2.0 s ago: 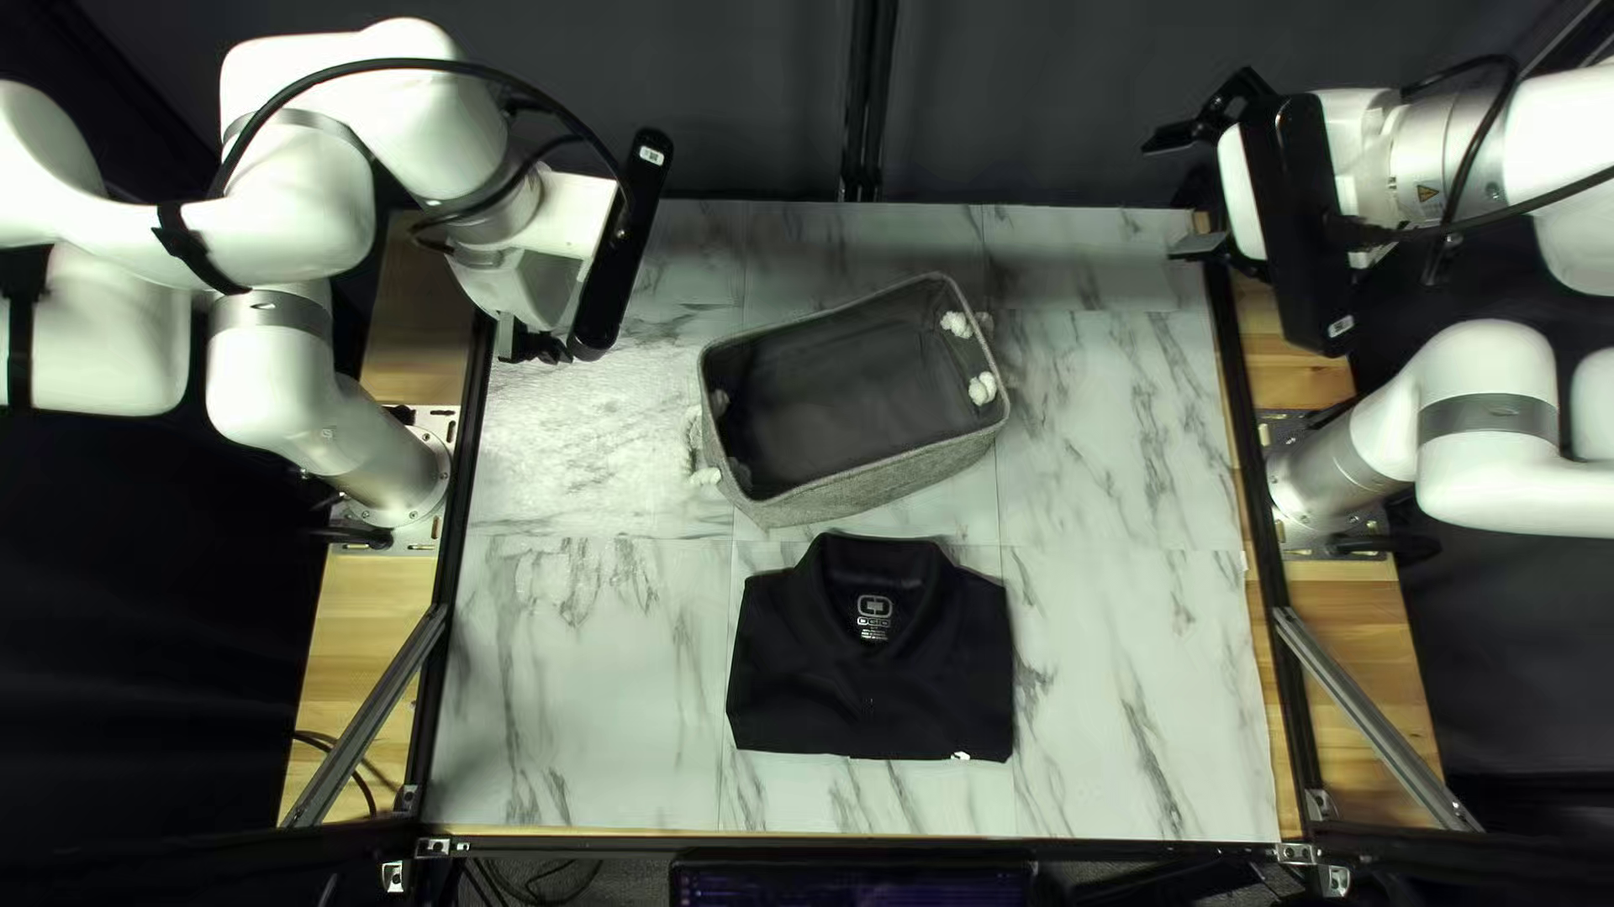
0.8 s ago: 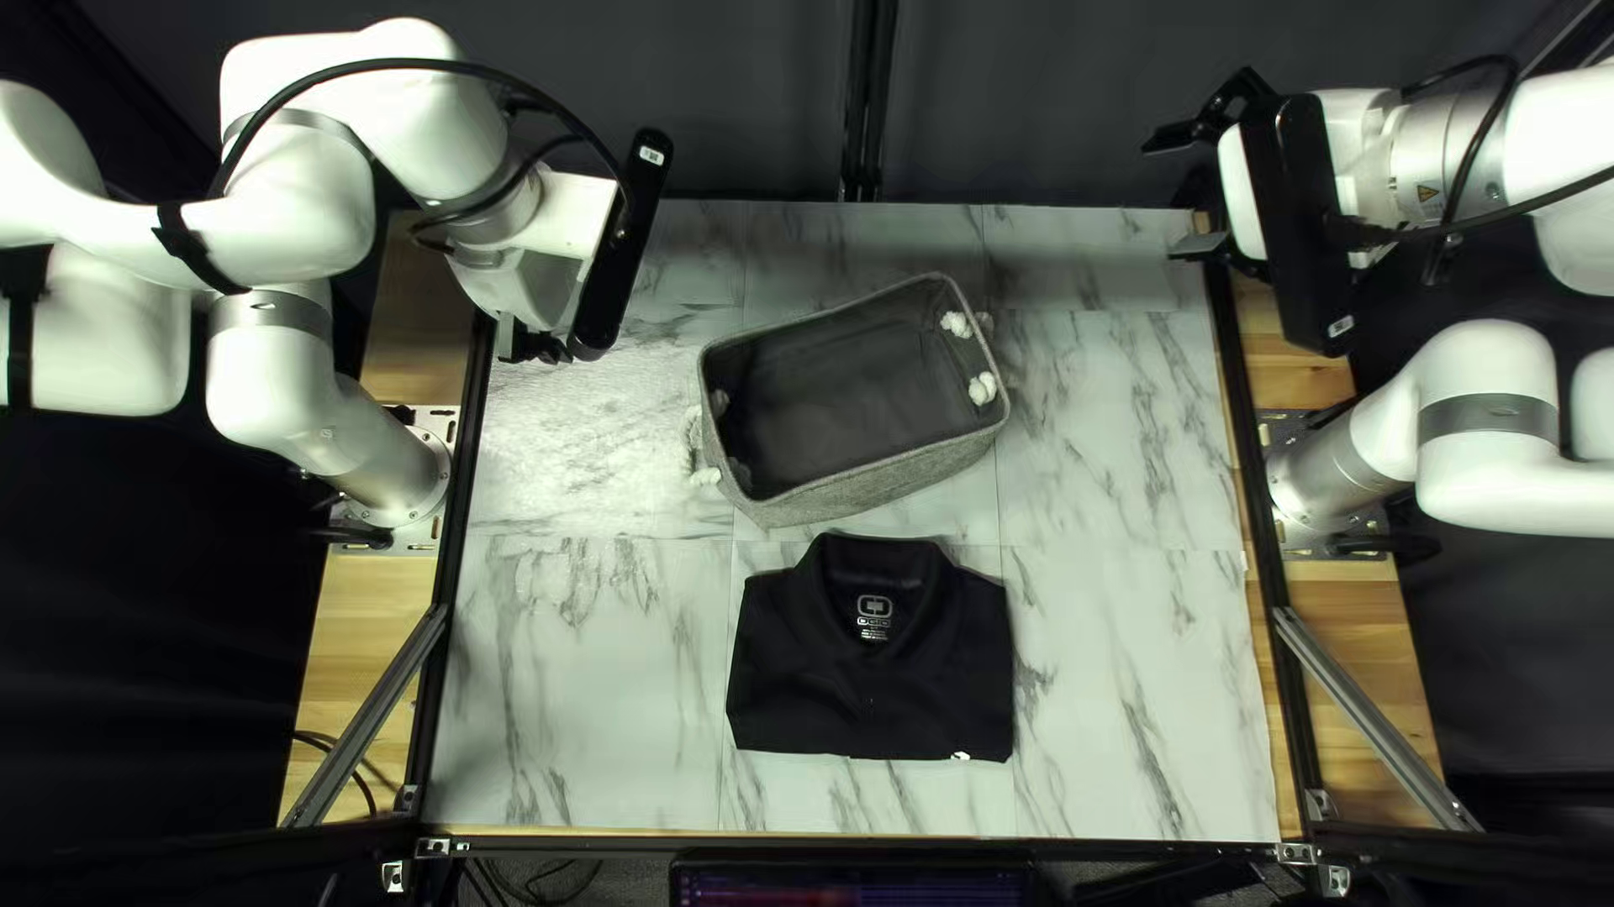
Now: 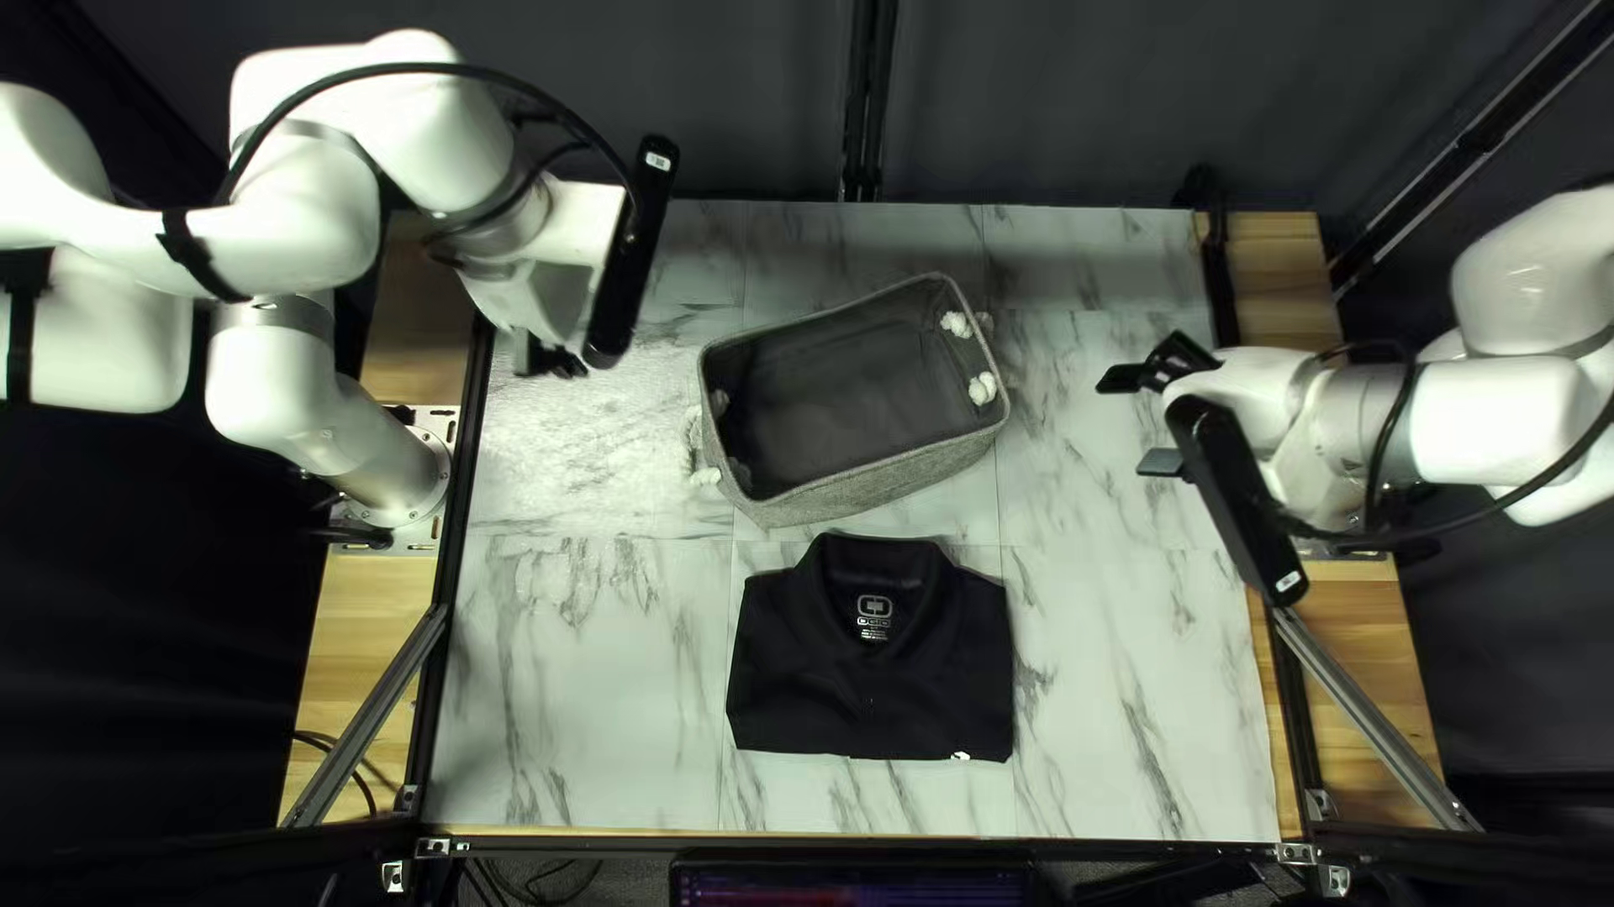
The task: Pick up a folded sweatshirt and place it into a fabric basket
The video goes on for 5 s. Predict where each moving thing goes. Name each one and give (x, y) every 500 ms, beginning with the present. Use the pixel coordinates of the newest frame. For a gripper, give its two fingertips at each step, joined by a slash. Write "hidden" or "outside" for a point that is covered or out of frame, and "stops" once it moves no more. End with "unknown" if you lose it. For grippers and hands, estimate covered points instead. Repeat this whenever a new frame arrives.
left gripper: (522, 370)/(582, 370) (591, 469)/(654, 469) (605, 549)/(663, 544) (601, 595)/(659, 590) (626, 616)/(684, 602) (650, 637)/(708, 614) (663, 646)/(721, 619) (663, 643)/(720, 617) (663, 640)/(719, 615) (663, 640)/(719, 615) (674, 641)/(732, 614)
right gripper: (1100, 385)/(1140, 466) (1070, 403)/(1116, 481) (1029, 464)/(1082, 532) (1005, 508)/(1058, 571) (987, 542)/(1035, 598) (968, 577)/(1011, 626) (956, 591)/(997, 638) (953, 584)/(993, 634) (949, 577)/(989, 630) (942, 591)/(977, 630) (944, 604)/(970, 632)

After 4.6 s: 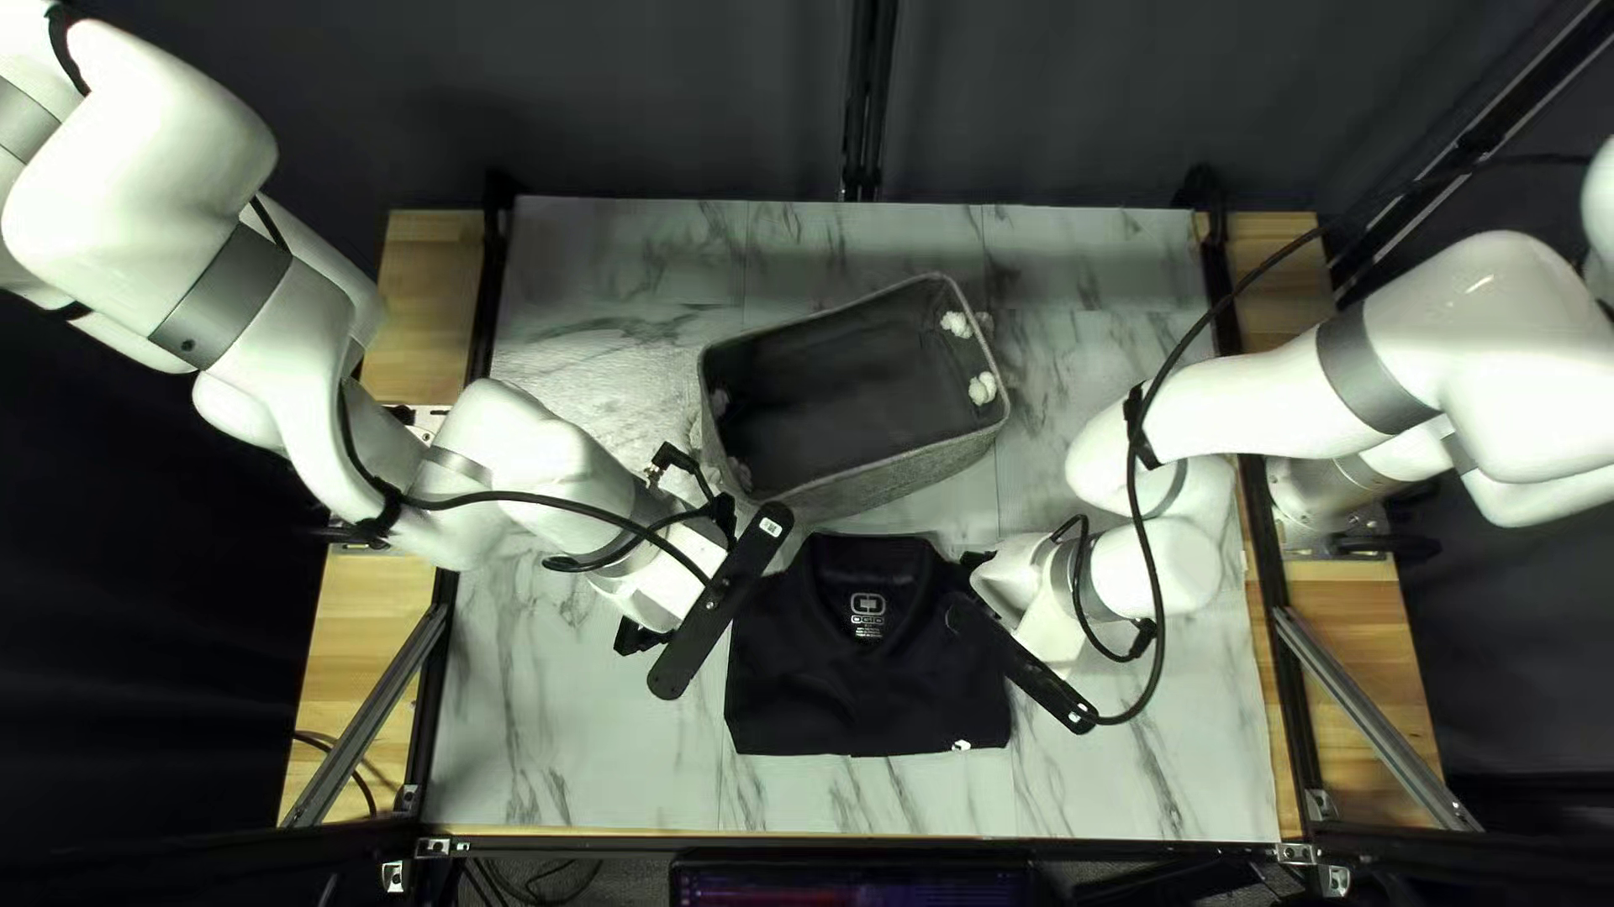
folded black collared sweatshirt: (865, 650) (864, 655) (863, 661) (862, 664) (861, 666) (860, 668) (860, 670) (858, 667) (862, 650) (856, 585) (853, 487)
left gripper: (663, 640)/(719, 615) (678, 642)/(738, 614) (693, 644)/(757, 613) (710, 646)/(770, 615) (729, 647)/(781, 621) (745, 648)/(790, 626) (752, 649)/(792, 631) (769, 642)/(779, 637) (766, 635)/(776, 630) (762, 583)/(772, 578) (755, 477)/(765, 472)
right gripper: (941, 595)/(973, 630) (946, 607)/(969, 633) (951, 620)/(965, 636) (951, 624)/(962, 637) (948, 623)/(958, 636) (946, 622)/(956, 635) (946, 622)/(956, 635) (946, 621)/(956, 633) (950, 600)/(960, 613) (961, 535)/(971, 547) (958, 411)/(968, 424)

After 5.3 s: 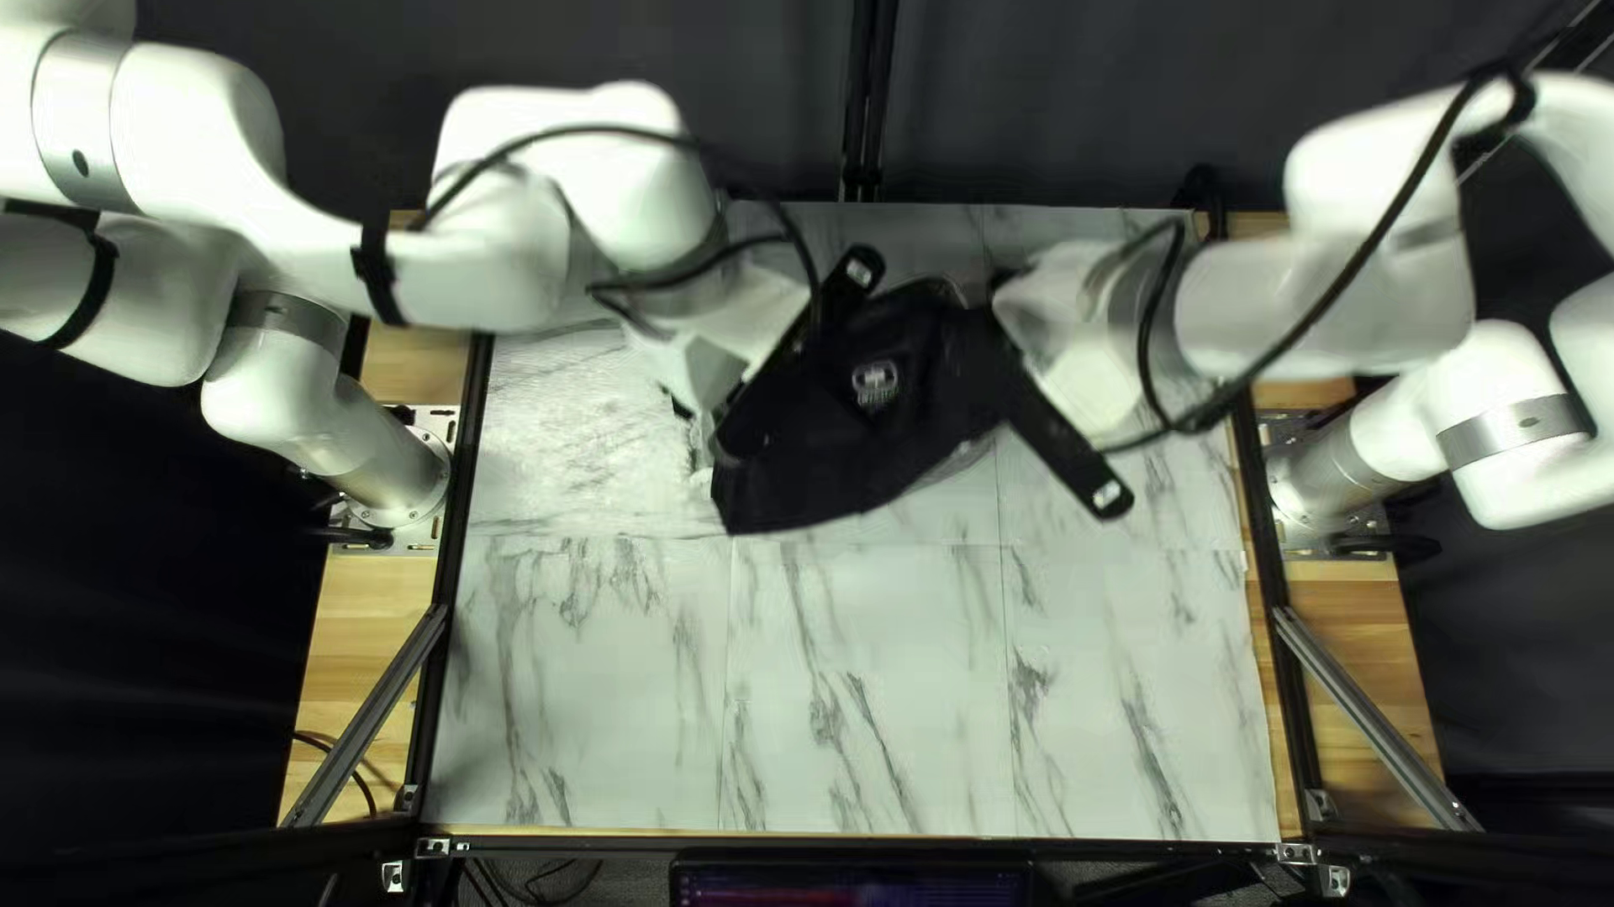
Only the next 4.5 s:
folded black collared sweatshirt: (855, 411) (851, 372) (852, 373) (851, 389) (843, 396) stops
left gripper: (757, 398)/(767, 393) (758, 350)/(769, 345) (762, 353)/(773, 348) (762, 384)/(773, 379) (750, 409)/(770, 394) (718, 418)/(761, 381) (675, 421)/(742, 360) (576, 423)/(654, 353) (530, 418)/(610, 348) (517, 413)/(598, 343)
right gripper: (953, 320)/(963, 333) (935, 283)/(945, 296) (918, 290)/(928, 302) (908, 316)/(918, 329) (894, 330)/(910, 351) (889, 312)/(919, 356) (899, 283)/(942, 352) (1005, 260)/(1053, 343) (1049, 204)/(1084, 292) (1052, 189)/(1084, 277)

